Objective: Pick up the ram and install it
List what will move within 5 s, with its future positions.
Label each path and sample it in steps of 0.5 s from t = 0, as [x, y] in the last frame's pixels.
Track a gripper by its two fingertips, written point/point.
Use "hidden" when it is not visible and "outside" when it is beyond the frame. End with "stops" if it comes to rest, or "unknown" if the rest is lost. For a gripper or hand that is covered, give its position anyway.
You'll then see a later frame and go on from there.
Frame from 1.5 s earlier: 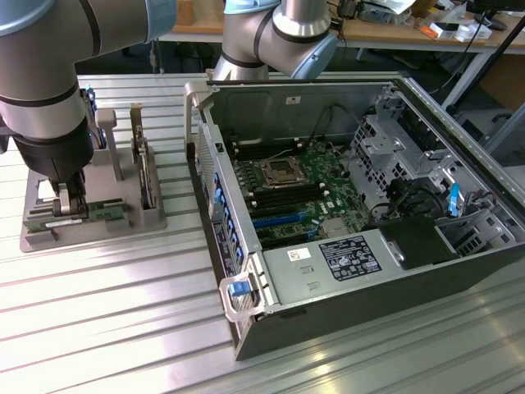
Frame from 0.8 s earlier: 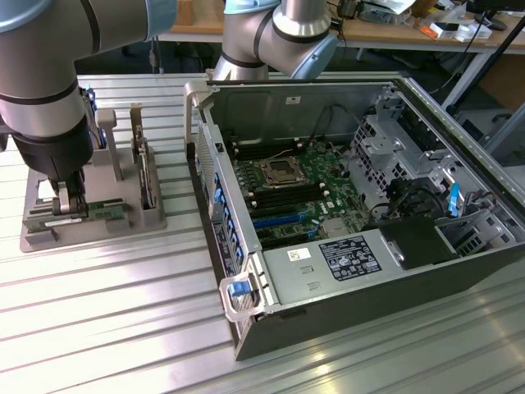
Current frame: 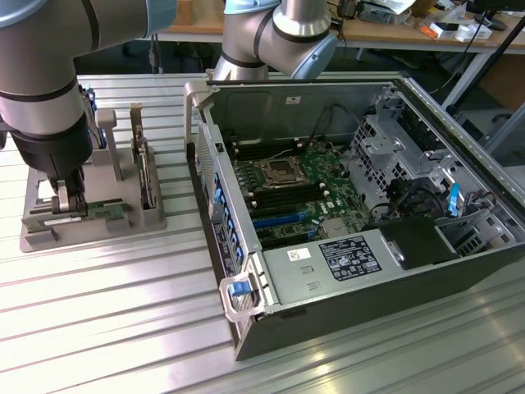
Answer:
green RAM stick: [73, 218] [73, 217] [73, 216] [72, 215] [72, 215] [71, 214] [71, 212] [70, 211] [69, 209] stops
gripper: [80, 211]/[80, 212] [80, 211]/[80, 212] [80, 210]/[80, 211] [79, 209]/[79, 210] [79, 209]/[79, 210] [79, 208]/[79, 209] [78, 207]/[78, 207] [77, 204]/[77, 205] [76, 203]/[76, 204] [76, 201]/[76, 202] [75, 199]/[75, 200]

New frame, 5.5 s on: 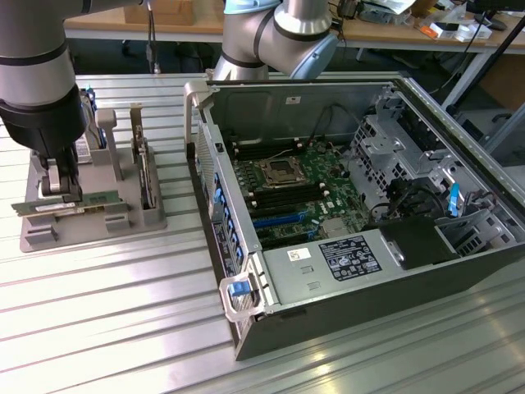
green RAM stick: [66, 204] [64, 202] [63, 200] [62, 197] [61, 193] [59, 189] [57, 186] [55, 182] [54, 180] [54, 177] [53, 175]
gripper: [74, 197]/[74, 198] [74, 195]/[74, 196] [72, 193]/[72, 194] [72, 190]/[72, 192] [70, 186]/[70, 187] [68, 182]/[68, 183] [67, 179]/[67, 180] [65, 175]/[65, 176] [64, 172]/[64, 173] [63, 169]/[63, 170] [62, 167]/[62, 168]

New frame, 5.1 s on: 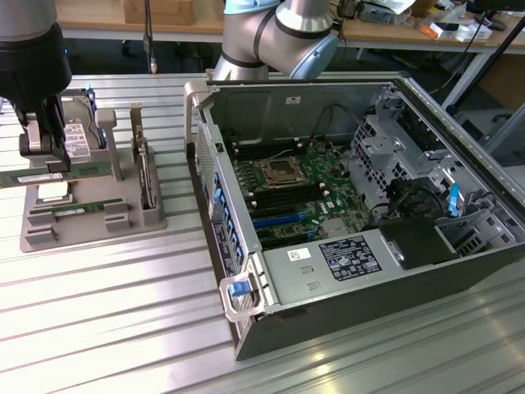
green RAM stick: [52, 174] [51, 171] [50, 167] [49, 163] [47, 159] [45, 156] [43, 151] [41, 147] [40, 145] [38, 140] [36, 134]
gripper: [61, 166]/[61, 167] [60, 163]/[60, 164] [58, 159]/[58, 160] [57, 156]/[57, 157] [55, 152]/[55, 153] [54, 148]/[54, 149] [52, 143]/[52, 145] [50, 139]/[50, 140] [49, 135]/[49, 137] [47, 131]/[47, 132] [45, 126]/[45, 127]

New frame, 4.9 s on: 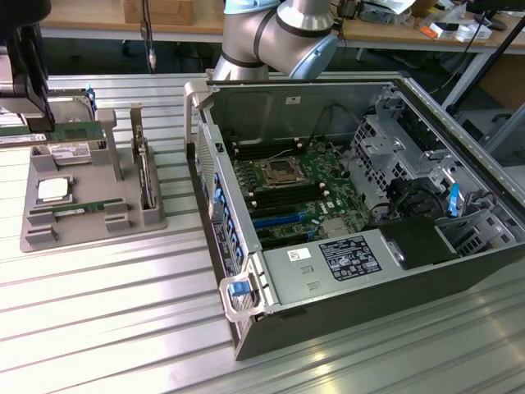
green RAM stick: [36, 135] [34, 131] [32, 125] [30, 121] [28, 116] [26, 109] [24, 103] [22, 97] [24, 97] [31, 97] [39, 97]
gripper: [45, 127]/[45, 128] [44, 123]/[43, 124] [41, 117]/[41, 118] [39, 111]/[39, 112] [37, 107]/[37, 108] [35, 101]/[35, 102] [32, 94]/[32, 95] [29, 87]/[29, 88] [30, 87]/[30, 88] [38, 87]/[38, 88] [48, 87]/[48, 88]

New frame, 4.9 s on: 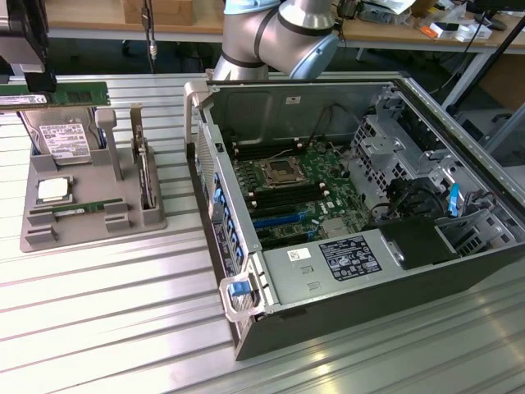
green RAM stick: [38, 97] [45, 96] [51, 96] [56, 96] [59, 96] [62, 96] [65, 96] [70, 96] [76, 96] [81, 95] [85, 95]
gripper: [46, 87]/[46, 88] [52, 87]/[52, 88] [60, 86]/[60, 88] [65, 86]/[65, 87] [69, 86]/[69, 87] [72, 86]/[72, 87] [75, 86]/[75, 87] [79, 86]/[79, 87] [85, 86]/[85, 87] [93, 86]/[93, 87] [97, 86]/[97, 87]

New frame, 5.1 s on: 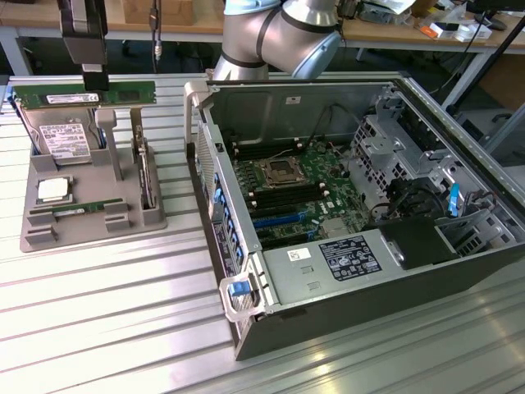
green RAM stick: [86, 95] [92, 95] [97, 94] [103, 94] [110, 94] [114, 94] [118, 94] [124, 94] [129, 94] [133, 94] [137, 94]
gripper: [98, 86]/[98, 87] [103, 86]/[103, 87] [108, 85]/[108, 86] [114, 85]/[114, 86] [120, 85]/[120, 86] [125, 85]/[125, 86] [128, 85]/[129, 86] [134, 85]/[134, 86] [139, 85]/[139, 86] [143, 85]/[144, 86] [148, 85]/[148, 86]

